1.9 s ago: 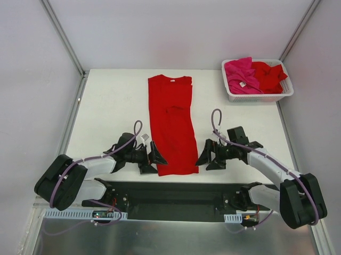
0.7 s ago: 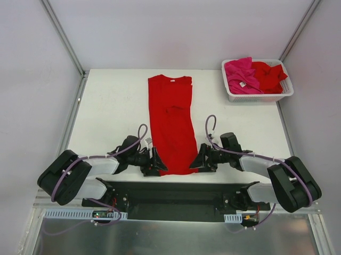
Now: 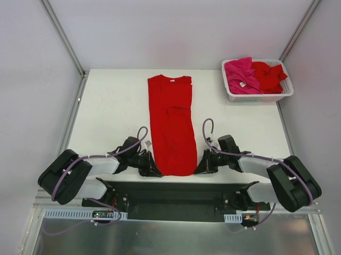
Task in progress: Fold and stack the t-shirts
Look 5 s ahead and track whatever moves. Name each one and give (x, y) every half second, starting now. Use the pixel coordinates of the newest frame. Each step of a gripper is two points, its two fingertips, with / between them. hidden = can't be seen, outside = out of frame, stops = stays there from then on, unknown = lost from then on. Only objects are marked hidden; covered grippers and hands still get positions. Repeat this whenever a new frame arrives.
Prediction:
red t-shirt: (173, 125) (173, 128) (173, 133) (174, 137) (174, 138) (174, 137) (174, 135) (174, 131) (174, 126) (174, 123) (174, 122)
robot's left gripper: (162, 174)/(162, 174) (160, 174)/(161, 174) (156, 179)/(157, 179) (155, 181)/(156, 181) (155, 185)/(155, 185) (156, 186)/(157, 186) (156, 183)/(156, 182) (156, 169)/(156, 169) (154, 159)/(154, 159) (154, 150)/(154, 150) (156, 138)/(156, 138)
robot's right gripper: (193, 172)/(194, 172) (195, 178)/(195, 178) (194, 183)/(194, 183) (193, 191)/(193, 191) (192, 192)/(192, 192) (191, 189)/(191, 189) (188, 180)/(188, 180) (191, 174)/(191, 174) (194, 168)/(194, 168) (194, 154)/(194, 154) (195, 144)/(195, 144)

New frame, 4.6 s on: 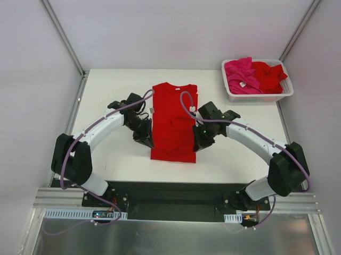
red t-shirt: (174, 123) (174, 121) (174, 120) (174, 119) (174, 118) stops
robot's left gripper: (153, 146)/(154, 146) (157, 136)/(158, 136) (157, 129)/(157, 129) (156, 125)/(157, 125) (156, 122)/(157, 122) (156, 117)/(157, 117) (155, 117)/(156, 117) (156, 118)/(156, 118) (153, 119)/(160, 116) (145, 125)/(160, 121) (147, 145)/(160, 139)
robot's right gripper: (194, 151)/(194, 151) (194, 141)/(194, 141) (193, 132)/(193, 132) (192, 129)/(192, 129) (193, 125)/(194, 125) (195, 120)/(195, 120) (194, 119)/(194, 120) (195, 119)/(195, 119) (193, 118)/(197, 119) (192, 126)/(206, 128) (188, 139)/(201, 140)

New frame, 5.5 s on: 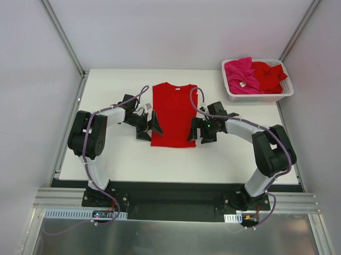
red t-shirt: (174, 116) (174, 116) (174, 116) (174, 117) (174, 117) (174, 117) (174, 121) (174, 129) (174, 137) (175, 144) (175, 145)
robot's left gripper: (153, 139)/(164, 133) (153, 143)/(164, 137) (154, 143)/(164, 136) (156, 144)/(160, 141) (155, 145)/(159, 143) (155, 146)/(158, 144) (156, 145)/(156, 145) (153, 151)/(154, 151) (153, 167)/(153, 167) (153, 175)/(154, 175) (153, 176)/(153, 176)
robot's right gripper: (187, 140)/(201, 142) (185, 143)/(198, 145) (186, 144)/(194, 145) (187, 145)/(194, 146) (189, 144)/(198, 145) (194, 145)/(198, 145) (196, 145)/(196, 145) (197, 153)/(197, 153) (198, 167)/(198, 167) (201, 174)/(201, 174) (203, 176)/(203, 176)

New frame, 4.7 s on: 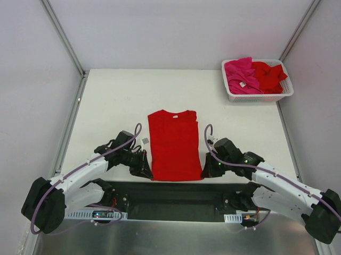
red t-shirt: (175, 146) (175, 145) (175, 140) (176, 135) (175, 134) (175, 133) (172, 132) (173, 132) (173, 131) (171, 127) (170, 126)
robot's left gripper: (153, 176)/(154, 176) (155, 168)/(155, 168) (158, 153)/(158, 153) (157, 151)/(157, 151) (154, 143)/(154, 143) (150, 138)/(151, 138) (148, 127)/(148, 127) (153, 118)/(153, 118) (156, 114)/(157, 114) (150, 111)/(150, 111) (152, 109)/(152, 109)
robot's right gripper: (201, 176)/(201, 176) (203, 170)/(203, 170) (203, 158)/(203, 158) (204, 141)/(204, 141) (203, 135)/(203, 135) (200, 127)/(200, 127) (196, 123)/(196, 123) (199, 120)/(199, 120) (200, 117)/(200, 117) (195, 110)/(195, 110) (196, 111)/(196, 111)

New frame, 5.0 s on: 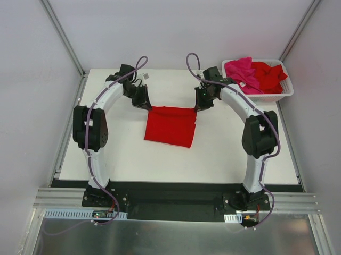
robot's left gripper: (151, 109)/(152, 109) (153, 107)/(153, 107) (150, 108)/(151, 108) (151, 109)/(151, 109) (142, 113)/(155, 109) (141, 110)/(154, 107) (149, 107)/(162, 104) (152, 106)/(164, 102) (151, 109)/(163, 105) (153, 107)/(165, 102) (153, 111)/(165, 106)
robot's right gripper: (196, 111)/(196, 111) (195, 112)/(195, 112) (194, 111)/(194, 111) (193, 112)/(193, 112) (190, 114)/(205, 114) (174, 119)/(189, 116) (168, 135)/(181, 130) (167, 138)/(180, 133) stops

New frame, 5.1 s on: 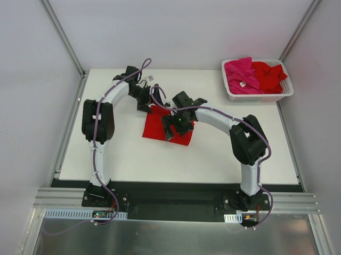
red t-shirt: (169, 124) (169, 124) (169, 125) (169, 125) (169, 125) (169, 125) (169, 125) (169, 125) (172, 130) (178, 139) (183, 145)
robot's left gripper: (153, 112)/(165, 107) (154, 107)/(166, 103) (155, 108)/(166, 104) (151, 109)/(164, 105) (137, 103)/(153, 101) (143, 109)/(158, 109) (151, 105)/(164, 102) (117, 110)/(128, 98) (121, 105)/(131, 95) stops
robot's right gripper: (166, 140)/(180, 135) (167, 141)/(180, 135) (168, 141)/(181, 136) (168, 142)/(182, 137) (168, 143)/(182, 138) (169, 144)/(182, 139) (170, 136)/(184, 131) (160, 122)/(173, 115) (160, 134)/(172, 124) (174, 154)/(185, 142) (170, 137)/(183, 124)

